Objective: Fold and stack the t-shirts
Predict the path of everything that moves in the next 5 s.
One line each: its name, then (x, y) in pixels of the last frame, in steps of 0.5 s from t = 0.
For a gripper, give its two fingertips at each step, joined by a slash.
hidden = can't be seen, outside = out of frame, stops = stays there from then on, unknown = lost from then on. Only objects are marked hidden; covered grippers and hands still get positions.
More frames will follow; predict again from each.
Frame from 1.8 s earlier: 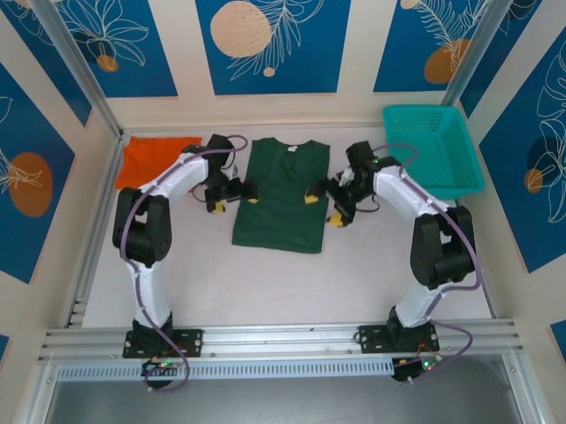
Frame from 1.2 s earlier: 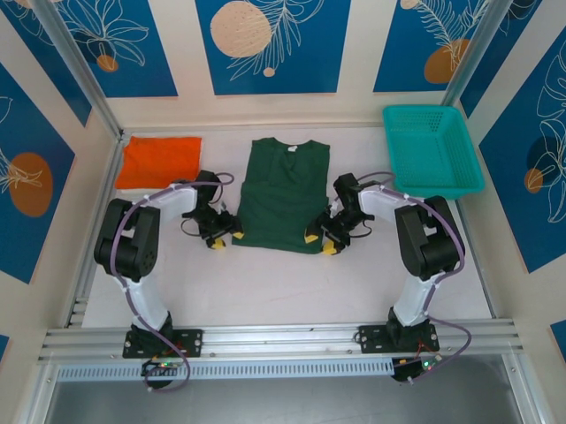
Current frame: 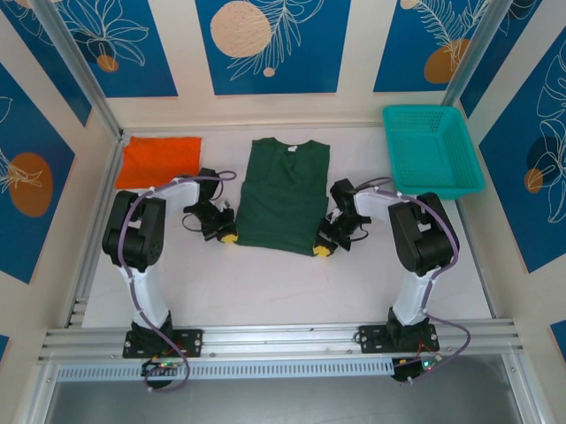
dark green t-shirt: (284, 198) (284, 221) (283, 238) (284, 225) (283, 213) (280, 204) (278, 199) stops
robot's left gripper: (235, 240)/(235, 240) (233, 264)/(233, 264) (231, 277)/(231, 277) (244, 229)/(244, 229) (254, 176)/(254, 176) (246, 155)/(255, 141) (240, 161)/(255, 149) (245, 172)/(255, 165) (254, 168)/(254, 168) (253, 166)/(256, 164) (256, 163)/(256, 163)
robot's right gripper: (317, 252)/(317, 253) (323, 277)/(324, 277) (328, 290)/(328, 290) (323, 244)/(323, 244) (319, 191)/(320, 191) (330, 176)/(331, 179) (310, 174)/(320, 185) (314, 178)/(324, 187) (318, 188)/(319, 189) stops

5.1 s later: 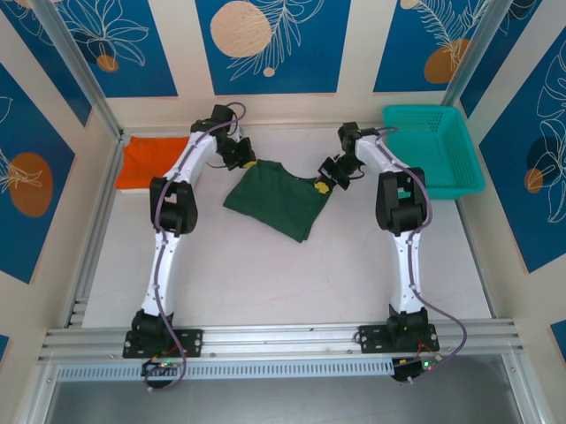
dark green t-shirt: (279, 200) (285, 183) (293, 185) (294, 186) (297, 193) (300, 202) (288, 217) (287, 218) (281, 221) stops
robot's left gripper: (256, 163)/(256, 163) (269, 128)/(270, 128) (263, 147)/(279, 129) (263, 154)/(282, 146) (263, 199)/(278, 195) (261, 221)/(276, 217) (251, 216)/(269, 210) (273, 229)/(283, 226) (241, 241)/(253, 237) (221, 231)/(236, 225) (247, 176)/(263, 171)
robot's right gripper: (317, 189)/(318, 189) (325, 179)/(325, 179) (341, 193)/(346, 200) (326, 179)/(335, 188) (283, 206)/(286, 209) (293, 230)/(295, 231) (300, 224)/(308, 228) (301, 249)/(303, 250) (307, 256)/(308, 256) (311, 248)/(316, 250) (312, 193)/(317, 197)

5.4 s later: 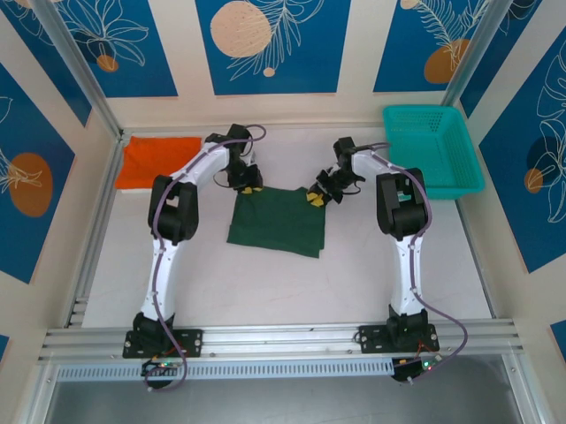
dark green t-shirt: (278, 220) (278, 220) (278, 220) (278, 219) (273, 210) (245, 179) (216, 162) (190, 148) (170, 152) (165, 159) (165, 162)
robot's left gripper: (253, 191)/(259, 190) (236, 190)/(236, 190) (228, 198)/(249, 192) (241, 203)/(251, 202) (244, 184)/(244, 184) (223, 139)/(223, 139) (199, 128)/(199, 128) (180, 115)/(180, 115) (149, 121)/(149, 121) (90, 130)/(123, 132) (137, 129)/(169, 113)
robot's right gripper: (309, 199)/(312, 202) (310, 197)/(314, 202) (304, 174)/(315, 186) (312, 180)/(323, 191) (323, 193)/(335, 204) (336, 203)/(350, 214) (337, 207)/(351, 219) (330, 209)/(344, 220) (323, 204)/(337, 214) (319, 203)/(335, 213) (324, 187)/(349, 198)

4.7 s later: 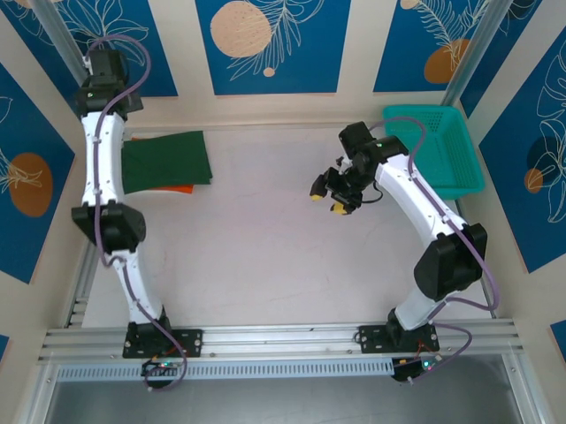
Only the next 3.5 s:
robot's left gripper: (90, 107)/(126, 100) (148, 177)/(180, 163) (130, 226)/(161, 213) (146, 221)/(176, 212) (154, 204)/(185, 201) (156, 205)/(187, 202) (167, 205)/(198, 207) (168, 203)/(198, 204)
robot's right gripper: (315, 199)/(332, 209) (346, 196)/(377, 207) (370, 217)/(402, 225) (356, 217)/(386, 218) (343, 201)/(370, 197) (351, 198)/(378, 194) (348, 207)/(376, 201) (357, 194)/(386, 192)

